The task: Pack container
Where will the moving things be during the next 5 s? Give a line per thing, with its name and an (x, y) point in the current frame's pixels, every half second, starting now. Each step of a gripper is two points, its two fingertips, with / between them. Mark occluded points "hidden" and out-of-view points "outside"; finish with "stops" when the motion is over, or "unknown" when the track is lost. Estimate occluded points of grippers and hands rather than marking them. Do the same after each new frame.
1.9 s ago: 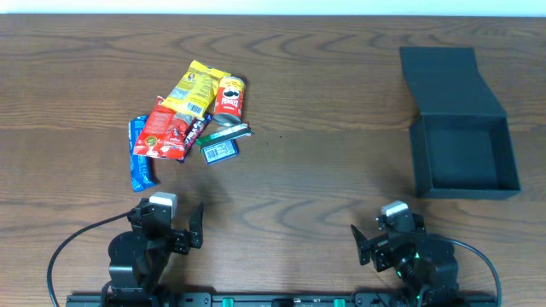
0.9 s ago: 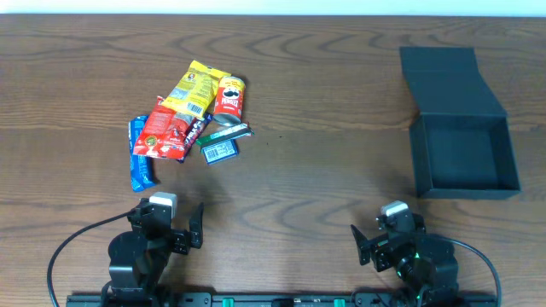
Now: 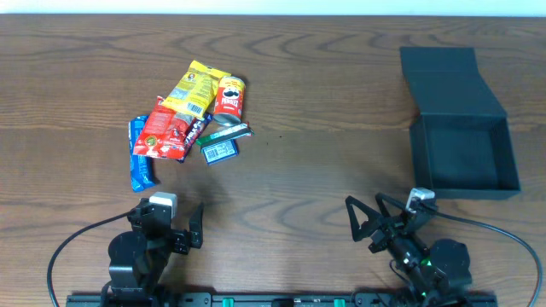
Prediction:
dark box with open lid: (460, 125) (460, 125) (460, 125) (460, 125) (456, 125) (407, 113) (346, 97) (319, 94) (305, 95) (299, 97) (298, 99)
robot's right gripper: (349, 200)/(376, 196) (357, 161)/(399, 156) (384, 132)/(430, 130) (414, 138)/(452, 139) (418, 150)/(418, 150) (368, 135)/(368, 135) (310, 115)/(310, 115) (274, 123)/(274, 123) (265, 115)/(265, 115) (260, 121)/(260, 121) (238, 122)/(277, 122)

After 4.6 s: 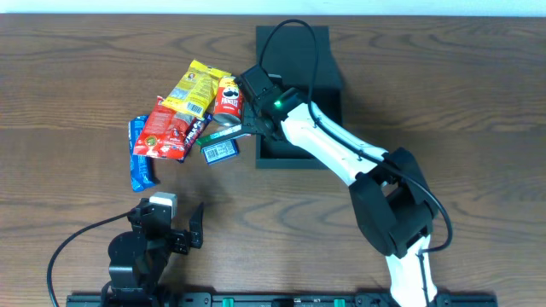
robot's left gripper: (161, 196)/(201, 205) (161, 196)/(201, 205) (161, 196)/(202, 205) (161, 196)/(201, 205) (161, 196)/(201, 205) (161, 196)/(201, 205) (161, 196)/(201, 205) (161, 196)/(201, 205) (161, 196)/(201, 205) (172, 178)/(213, 196) (160, 158)/(203, 172)
robot's right gripper: (258, 122)/(258, 122) (236, 116)/(276, 116) (300, 76)/(328, 77) (344, 90)/(359, 92) (339, 114)/(344, 114) (338, 119)/(338, 119) (330, 121)/(330, 121) (311, 110)/(350, 111) (322, 65)/(367, 60) (352, 65)/(399, 58) (354, 98)/(400, 84)

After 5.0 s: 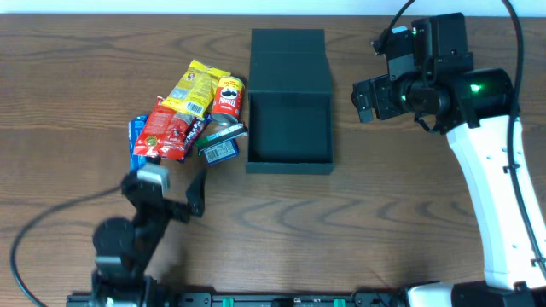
small red Pringles can: (227, 101) (227, 101) (227, 101) (227, 101) (227, 101) (227, 101) (229, 101) (229, 90) (227, 75) (246, 72) (278, 94)
robot's left gripper: (160, 158)/(203, 172) (177, 92)/(216, 106) (210, 84)/(244, 102) (206, 85)/(240, 101) (207, 84)/(241, 101) (213, 89)/(242, 102) (215, 97)/(240, 107) (217, 96)/(239, 106) (215, 74)/(238, 84) (220, 58)/(245, 66) (274, 94)/(298, 102)
robot's right gripper: (354, 98)/(400, 84) (384, 71)/(433, 62) (414, 23)/(467, 15) (413, 26)/(466, 17) (410, 32)/(462, 25) stops

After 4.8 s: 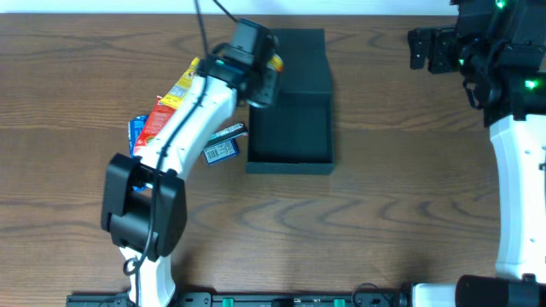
small red Pringles can: (267, 80) (293, 115) (298, 131) (301, 142) (302, 142) (305, 143) (313, 143) (316, 143) (314, 143) (311, 143) (310, 142)
robot's left gripper: (254, 78)/(278, 85) (282, 112)/(307, 118) (298, 126)/(328, 132) (301, 121)/(320, 125) (279, 133)/(279, 133) (295, 146)/(295, 147) (300, 146)/(301, 146) (303, 141)/(304, 142) (304, 138)/(304, 138) (295, 93)/(296, 93) (219, 82)/(219, 82)
robot's right gripper: (410, 34)/(461, 28) (410, 34)/(462, 28) (410, 34)/(462, 28) (410, 34)/(462, 28) (410, 34)/(462, 28) (410, 35)/(461, 29) (410, 35)/(461, 29) (410, 35)/(461, 29) (410, 34)/(462, 27) (411, 29)/(463, 22) (405, 44)/(450, 38)

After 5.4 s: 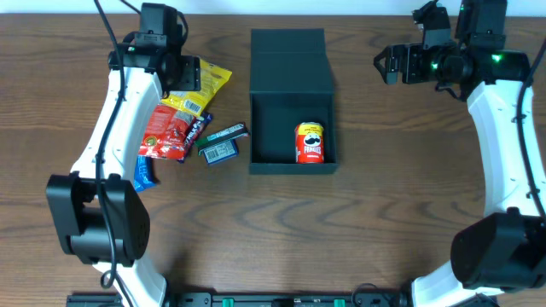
yellow snack bag: (196, 87) (198, 86) (198, 77) (203, 59) (247, 48) (276, 97) (278, 119) (278, 128) (279, 134) stops
robot's left gripper: (161, 72)/(194, 74) (178, 88)/(211, 101) (190, 90)/(195, 92) (187, 60)/(192, 61) (252, 66)/(258, 65) (288, 115)/(293, 114) (281, 134)/(286, 133) (270, 142)/(303, 141) (280, 123)/(281, 124) (173, 82)/(212, 81) (148, 106)/(189, 107)
robot's right gripper: (376, 61)/(415, 57) (374, 64)/(412, 60) (374, 63)/(412, 61) (377, 53)/(415, 52) (400, 38)/(439, 43) (428, 41)/(464, 54) (424, 45)/(459, 58) (424, 45)/(459, 57) (424, 45)/(459, 57) (428, 35)/(464, 45) (427, 35)/(463, 45)

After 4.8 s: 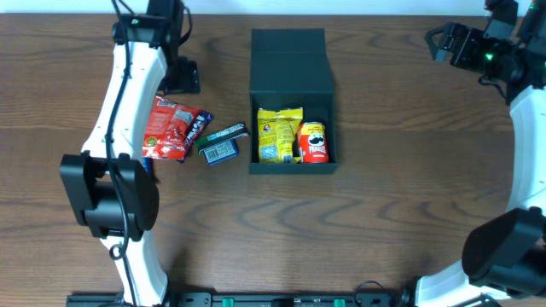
red snack bag: (165, 130) (166, 130) (167, 130) (166, 130) (183, 112) (233, 121) (274, 130) (276, 136) (274, 136) stops
robot's left gripper: (143, 89)/(186, 88) (156, 117)/(194, 120) (161, 126)/(182, 129) (168, 127)/(169, 127) (179, 70)/(180, 70) (268, 88)/(269, 88) (288, 102)/(290, 102) (265, 97)/(266, 97) (274, 105)/(275, 105) (279, 87)/(280, 87) (279, 105)/(280, 105)
robot's right gripper: (428, 34)/(464, 45) (427, 35)/(463, 45) (427, 35)/(463, 45) (427, 35)/(463, 45) (427, 35)/(463, 45) (439, 35)/(475, 48) (442, 36)/(478, 49) (444, 38)/(479, 52) stops

